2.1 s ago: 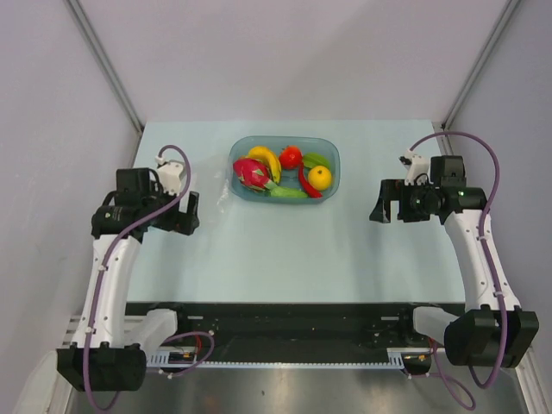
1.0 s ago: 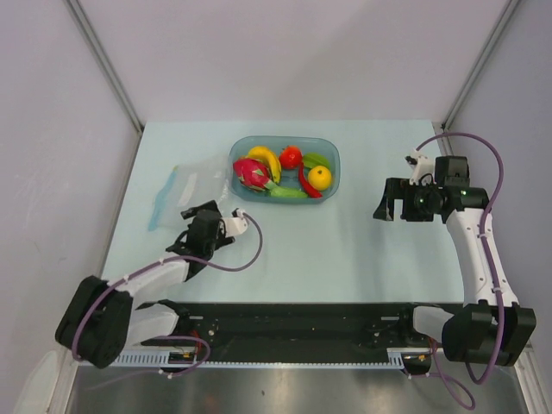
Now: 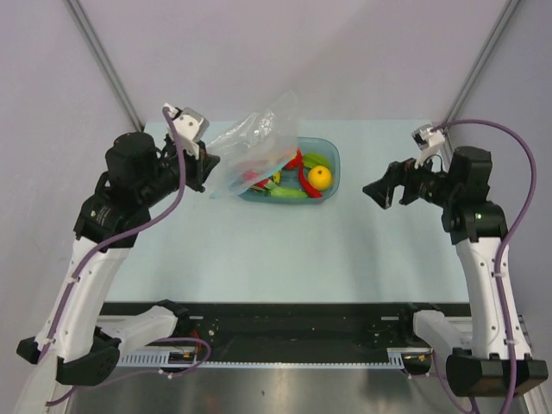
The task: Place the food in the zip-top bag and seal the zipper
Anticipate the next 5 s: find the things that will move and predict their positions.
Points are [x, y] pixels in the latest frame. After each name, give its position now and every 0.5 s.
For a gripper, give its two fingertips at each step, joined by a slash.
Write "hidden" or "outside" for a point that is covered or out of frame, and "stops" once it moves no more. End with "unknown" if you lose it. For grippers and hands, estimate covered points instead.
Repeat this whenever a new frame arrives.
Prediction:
clear zip-top bag with blue zipper: [257, 151] [262, 145] [257, 148] [268, 148] [301, 164] [334, 208] [354, 211] [356, 215] [351, 221] [356, 222] [359, 217]
left gripper: [219, 160]/[218, 157] [208, 141]/[207, 139] [203, 141]/[202, 137] [206, 144]/[200, 141] [228, 174]/[214, 167] [289, 243]/[279, 225] [332, 249]/[331, 229] [344, 247]/[342, 233] [342, 233]/[341, 228] [355, 224]/[352, 222] [364, 216]/[362, 214]
right gripper: [363, 190]/[400, 203] [333, 187]/[360, 202] [297, 187]/[318, 197] [299, 181]/[309, 186] [325, 188]/[327, 190] [348, 208]/[350, 210] [361, 217]/[363, 219] [371, 213]/[377, 219] [389, 197]/[406, 209] [381, 212]/[405, 225] [374, 216]/[391, 228]

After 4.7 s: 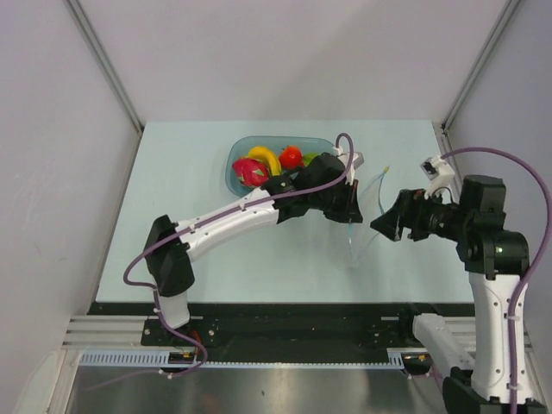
clear zip-top bag with blue zipper: [361, 220] [357, 216] [360, 219] [371, 214] [361, 220] [353, 223] [351, 223] [350, 223] [349, 223] [349, 221] [344, 215]
light green cucumber: hidden hidden hidden hidden hidden [288, 192] [288, 192] [288, 192] [288, 192] [290, 193] [276, 192]
left gripper: [362, 222]/[360, 220] [366, 212]/[363, 210] [356, 222]/[355, 220] [340, 209]/[336, 207] [313, 194]/[299, 194] [278, 186]/[269, 178] [245, 189]/[257, 166] [248, 192]/[267, 170] [251, 190]/[267, 171] [248, 188]/[267, 168] [251, 182]/[267, 162]
right gripper: [370, 225]/[394, 239] [378, 210]/[389, 219] [380, 215]/[383, 218] [402, 200]/[404, 203] [388, 205]/[390, 208] [378, 208]/[381, 210] [375, 207]/[377, 210] [373, 206]/[375, 209] [373, 205]/[374, 208] [370, 201]/[371, 204] [363, 192]/[364, 194]

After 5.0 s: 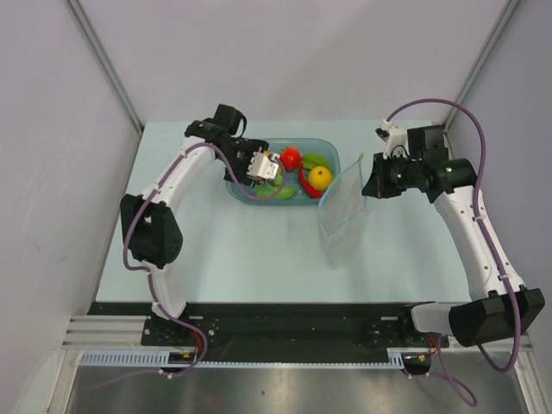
clear zip-top bag with blue zipper: [343, 215] [340, 213] [346, 218] [369, 224] [377, 227] [377, 228] [369, 226] [337, 228] [326, 229] [321, 229] [331, 236]
pink dragon fruit: [258, 170] [297, 138] [345, 199] [299, 218] [288, 222] [289, 222] [294, 232] [293, 205] [311, 203] [318, 221] [320, 218]
left gripper: [251, 182]/[267, 161] [296, 153]/[290, 122] [352, 185]/[343, 169] [333, 204]/[317, 194] [282, 225]/[279, 209] [267, 236]/[270, 217] [272, 235]/[275, 224] [268, 207]/[269, 198] [286, 199]/[288, 191] [294, 215]/[298, 208] [296, 217]/[301, 210]
right gripper: [362, 191]/[364, 194] [358, 190]/[360, 193] [371, 196]/[372, 198] [367, 199]/[369, 201] [367, 202]/[368, 204] [365, 203]/[367, 205] [360, 202]/[362, 205] [352, 211]/[354, 214] [349, 213]/[351, 216] [341, 207]/[343, 210] [334, 208]/[336, 210]

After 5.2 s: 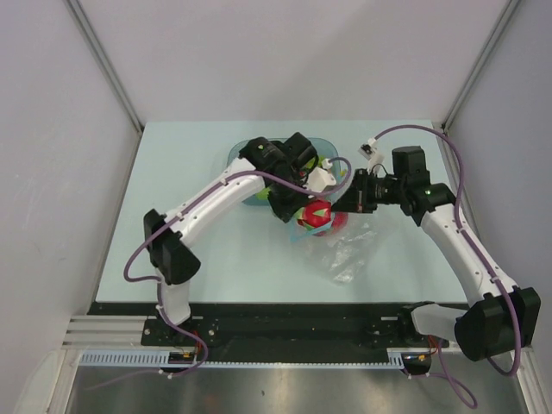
clear zip-top bag with blue zipper: [335, 238] [323, 237] [325, 234] [332, 230] [332, 227] [333, 230] [330, 230] [325, 229] [321, 229] [313, 225] [314, 226]
pink dragon fruit: [320, 216] [315, 241] [325, 241] [333, 246] [320, 245] [318, 243] [316, 241] [314, 239] stops
yellow banana bunch: hidden hidden [262, 164] [262, 164] [262, 164] [262, 164] [262, 164] [264, 164] [273, 159] [278, 143] [299, 189]
round red tomato: hidden [290, 159] [290, 159] [290, 159] [290, 159] [290, 159] [290, 159] [290, 159] [300, 158] stops
green ridged starfruit: [316, 162] [316, 162] [316, 162] [316, 162] [316, 162] [316, 162] [316, 162] [316, 162] [324, 168] stops
left gripper: [297, 218]/[302, 211] [309, 224]/[314, 217] [288, 219]/[291, 215] [302, 222]/[304, 219] [317, 224]/[319, 221] [289, 162]/[275, 164] [283, 171]/[267, 172] [284, 175]/[270, 175] [281, 172]/[272, 171] [274, 167]/[271, 161] [280, 214]/[277, 207]
right gripper: [331, 208]/[333, 210] [328, 205]/[330, 208] [336, 202]/[337, 205] [352, 205]/[354, 208] [365, 209]/[367, 212] [368, 210]/[370, 212] [363, 208]/[364, 210] [350, 206]/[352, 208] [342, 204]/[344, 206] [323, 198]/[324, 201] [334, 203]/[336, 206]

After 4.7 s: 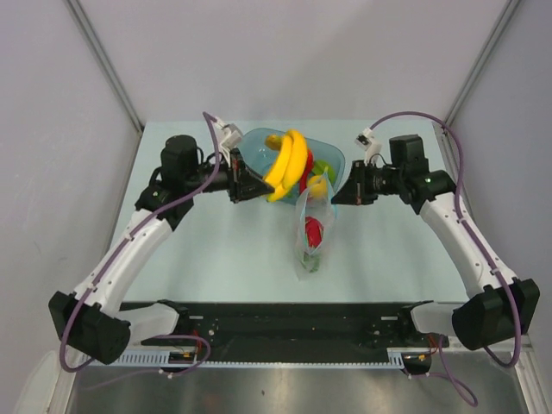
yellow banana bunch: [288, 163] [307, 208] [319, 229] [319, 218] [319, 218] [318, 223] [317, 228] [319, 227] [321, 226] [323, 229] [322, 232]
left gripper: [273, 191]/[271, 185] [285, 232]/[283, 223] [296, 249]/[293, 241] [302, 237]/[299, 231] [296, 231]/[293, 224] [302, 228]/[298, 223] [317, 228]/[311, 224] [320, 221]/[315, 218] [322, 215]/[318, 211] [321, 241]/[319, 237] [310, 240]/[311, 235]
right gripper: [330, 201]/[332, 204] [337, 205]/[338, 208] [342, 209]/[343, 212] [341, 210]/[343, 212] [341, 208]/[342, 211] [339, 208]/[341, 211] [336, 210]/[338, 212] [336, 210]/[338, 213] [336, 211]/[338, 213] [338, 211]/[340, 213] [350, 204]/[351, 206]

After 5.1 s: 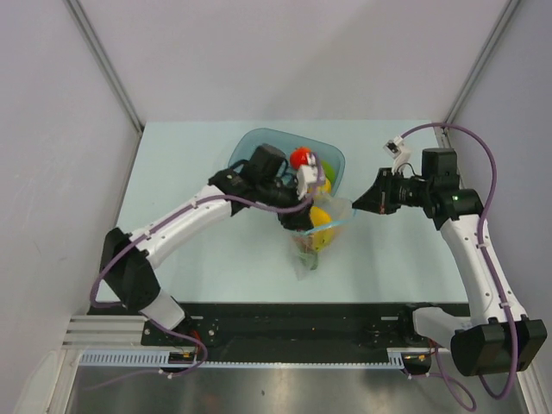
clear zip-top bag with blue zipper: [320, 231] [327, 230] [332, 229] [332, 229] [328, 228] [325, 228] stops
pink dragon fruit: [310, 238] [317, 240] [323, 241] [323, 241] [322, 241] [321, 241] hidden hidden hidden hidden hidden
yellow banana bunch: [318, 229] [326, 230] stops
round yellow-orange fruit: [318, 186] [318, 186] [318, 186] [315, 182] [298, 160] [321, 203] [312, 234] stops
light green cucumber: hidden hidden [273, 187] [271, 187] [267, 185] hidden [267, 185] [267, 185] [267, 187] [267, 190] [277, 145]
round red tomato: [301, 159] [301, 159] [301, 159] hidden hidden [298, 158] [298, 158] [298, 158] [297, 157] [284, 158] [282, 159]
green ridged starfruit: [323, 171] [323, 171] [323, 171] [323, 171] [323, 172] [323, 172] [323, 172] [323, 172] [321, 171] [312, 169] [311, 169]
left gripper: [310, 230]/[311, 226] [311, 201]/[302, 197] [313, 182]/[303, 176] [314, 190]/[321, 172] [299, 167]/[289, 148] [316, 216]/[313, 195] [296, 176]/[275, 181] [264, 180]/[276, 169] [261, 191]/[277, 180] [270, 195]/[277, 185] [284, 143]/[280, 133]

